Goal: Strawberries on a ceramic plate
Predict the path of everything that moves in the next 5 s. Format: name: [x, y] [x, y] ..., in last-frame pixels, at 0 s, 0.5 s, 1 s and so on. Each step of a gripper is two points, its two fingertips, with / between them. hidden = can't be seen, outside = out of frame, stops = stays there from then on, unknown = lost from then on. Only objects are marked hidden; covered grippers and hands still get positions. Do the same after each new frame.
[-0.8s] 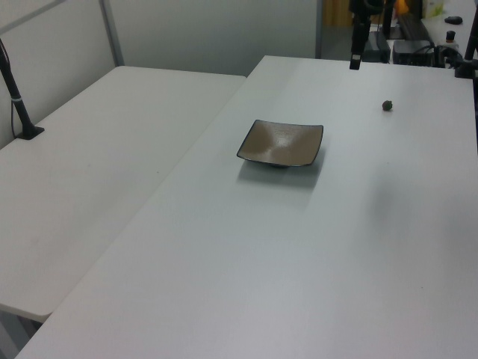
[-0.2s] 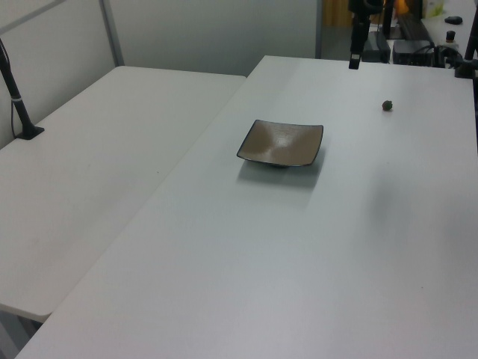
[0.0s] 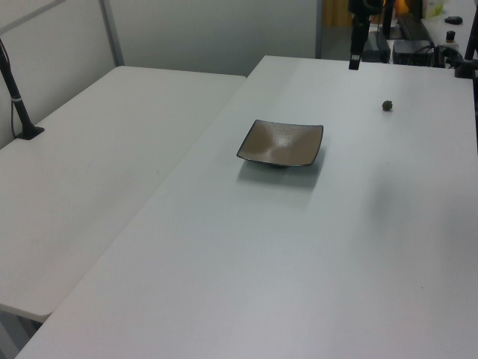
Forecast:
small red strawberry: [387, 105] [387, 105] [387, 105] [387, 105] [387, 105] [387, 105] [387, 105] [387, 105] [387, 105] [385, 98] [379, 78]
gripper: [356, 58]/[353, 71] [355, 56]/[364, 68] [369, 49]/[383, 60] [380, 54]/[391, 65] [385, 67]/[392, 79] [383, 83]/[390, 96] [383, 94]/[391, 107] [383, 100]/[390, 111] [386, 106]/[389, 111] [383, 103]/[386, 108] [382, 75]/[387, 80]

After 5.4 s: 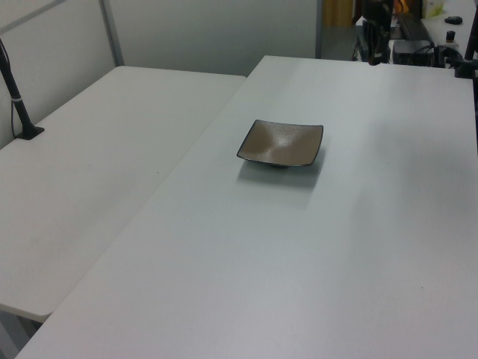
small red strawberry: [373, 61] [342, 74] [310, 91] [290, 119] [278, 139] [272, 150] stops
gripper: [372, 62]/[376, 66] [343, 75]/[345, 80] [310, 91]/[310, 96] [290, 119]/[290, 125] [279, 140]/[279, 146] [273, 148]/[273, 157] [278, 126]/[278, 142] [335, 70]/[337, 83] [362, 52]/[354, 64] [365, 47]/[355, 59] [364, 47]/[353, 59]

